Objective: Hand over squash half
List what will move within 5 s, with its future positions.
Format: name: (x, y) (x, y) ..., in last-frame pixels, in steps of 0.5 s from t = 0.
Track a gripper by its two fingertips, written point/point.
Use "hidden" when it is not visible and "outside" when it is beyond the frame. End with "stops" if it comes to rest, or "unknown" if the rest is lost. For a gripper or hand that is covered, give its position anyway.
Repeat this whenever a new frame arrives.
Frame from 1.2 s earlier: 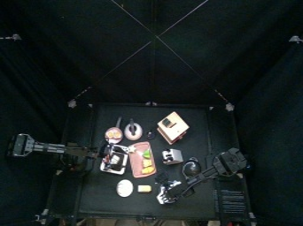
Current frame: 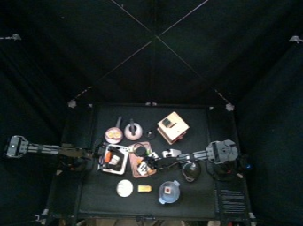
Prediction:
yellow squash half: (147, 163) (142, 164) (137, 166) (134, 167) stops
robot's left gripper: (122, 155)/(119, 166) (122, 154)/(119, 166) (122, 154)/(119, 166) (122, 154)/(119, 166) (122, 154)/(119, 166) (122, 154)/(119, 166) (122, 154)/(119, 166) (122, 155)/(119, 166) (123, 157)/(119, 169) (127, 159)/(124, 170) (130, 159)/(128, 170)
robot's right gripper: (135, 166)/(141, 160) (133, 164)/(140, 157) (134, 166)/(141, 159) (133, 169)/(140, 161) (131, 175)/(138, 167) (132, 176)/(139, 168) (138, 172)/(145, 163) (138, 171)/(144, 163) (138, 170)/(145, 161) (138, 168)/(144, 160) (141, 166)/(148, 157)

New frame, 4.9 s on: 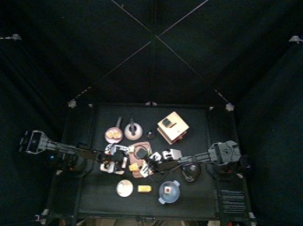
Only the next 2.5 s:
robot's left gripper: (129, 159)/(127, 170) (130, 160)/(129, 171) (134, 163)/(133, 173) stops
robot's right gripper: (140, 167)/(146, 158) (146, 157)/(153, 148) (149, 156)/(152, 147) (152, 164)/(153, 154) (154, 168)/(154, 157) (156, 168)/(157, 158)

